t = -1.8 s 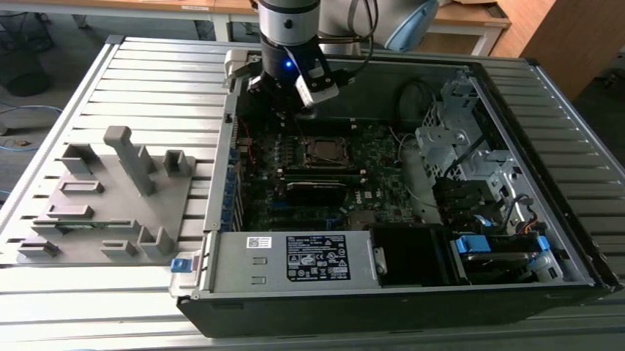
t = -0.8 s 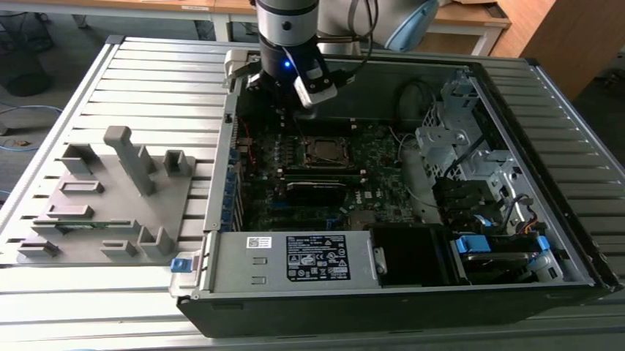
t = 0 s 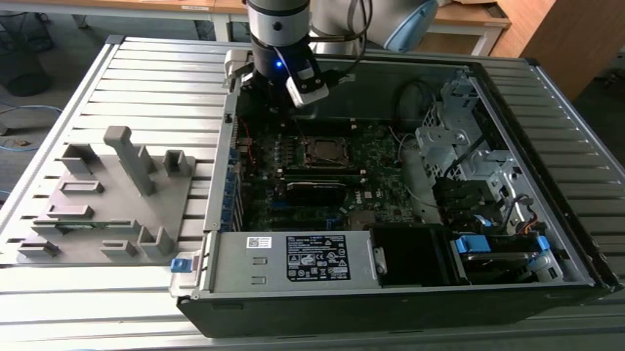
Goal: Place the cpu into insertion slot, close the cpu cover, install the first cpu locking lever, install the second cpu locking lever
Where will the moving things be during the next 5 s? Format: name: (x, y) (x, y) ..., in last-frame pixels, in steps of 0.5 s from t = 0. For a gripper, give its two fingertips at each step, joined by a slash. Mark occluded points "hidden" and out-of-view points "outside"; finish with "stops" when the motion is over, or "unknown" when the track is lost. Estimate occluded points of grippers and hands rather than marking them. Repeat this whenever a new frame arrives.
gripper: (283, 122)/(283, 122) (282, 117)/(282, 117) (282, 117)/(281, 117) (282, 117)/(282, 117) (283, 117)/(283, 116) (285, 116)/(284, 116) (285, 115)/(285, 115) (286, 115)/(286, 115) (290, 115)/(289, 115) (294, 115)/(294, 115) (300, 115)/(299, 115)

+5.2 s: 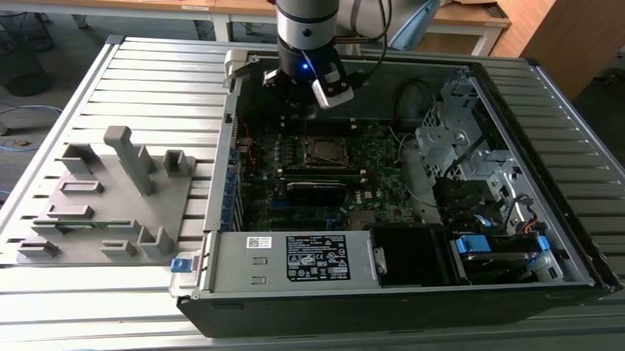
metal CPU locking lever: (307, 123) (312, 124) (320, 128) stops
gripper: (302, 115)/(301, 115) (307, 115)/(306, 115) (309, 115)/(309, 115) (310, 116)/(309, 116) (310, 120)/(309, 120) (309, 123)/(309, 123) (311, 124)/(310, 124) (313, 125)/(313, 125) stops

